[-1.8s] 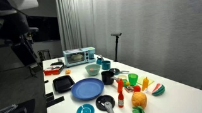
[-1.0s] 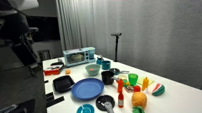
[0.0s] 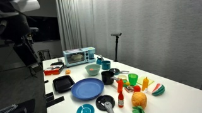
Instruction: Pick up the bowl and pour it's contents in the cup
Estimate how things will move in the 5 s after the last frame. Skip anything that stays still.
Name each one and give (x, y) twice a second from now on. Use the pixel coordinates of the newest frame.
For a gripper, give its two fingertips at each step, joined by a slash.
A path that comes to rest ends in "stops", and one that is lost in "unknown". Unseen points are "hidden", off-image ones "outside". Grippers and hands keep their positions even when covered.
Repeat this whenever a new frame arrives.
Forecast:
gripper: (39, 71)/(35, 60) (59, 63)/(51, 56) (80, 57)/(72, 53) (89, 57)/(80, 54) (88, 56)/(80, 53) (89, 55)/(81, 52) (89, 59)/(81, 57) (93, 62)/(86, 62) (95, 64)/(89, 65) (94, 61)/(88, 61) (94, 65)/(88, 64)

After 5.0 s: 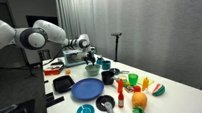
pale green bowl: (93, 70) (93, 70) (96, 68) (98, 62) (97, 54) (98, 52) (103, 56) (100, 56) (97, 56) (99, 57) (99, 57)
toy strawberry: (91, 70) (91, 70) (96, 69) (99, 64) (99, 57) (99, 55) (104, 60) (101, 60) (98, 60) (99, 61) (99, 62)
gripper: (94, 65)/(88, 64) (92, 67)/(89, 67) (92, 66)/(91, 66) (93, 60)/(92, 60) (93, 50)/(93, 50) (94, 47)/(93, 47) (99, 51)/(99, 51) (97, 50)/(96, 50) (94, 50)/(94, 49) stops

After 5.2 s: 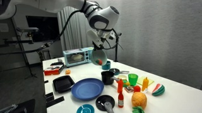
pale green bowl: (98, 57) (98, 58) (97, 58) (101, 60) (104, 59) (105, 58) (107, 60) (107, 60) (103, 59) (99, 62) (96, 67)
toy strawberry: (99, 62) (99, 63) (97, 63) (101, 64) (105, 68) (110, 76) (108, 77) stops
gripper: (95, 51)/(95, 50) (95, 52)/(95, 51) (95, 51)/(94, 50) (100, 52)/(100, 51) (104, 52)/(104, 51) (107, 50)/(107, 49) (107, 53)/(107, 52) (105, 53)/(104, 52) (98, 53)/(98, 52) (94, 57)/(93, 57) (89, 65)/(89, 65)

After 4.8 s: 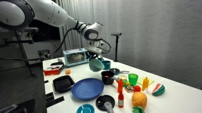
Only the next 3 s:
pale green bowl: (97, 65) (96, 69) (94, 70) (92, 71) (88, 72) (86, 73) (86, 73)
gripper: (91, 61)/(90, 61) (89, 68)/(88, 68) (87, 68)/(87, 68) (84, 69)/(84, 69) (82, 71)/(76, 71) (83, 66)/(72, 64) (91, 58)/(82, 56)

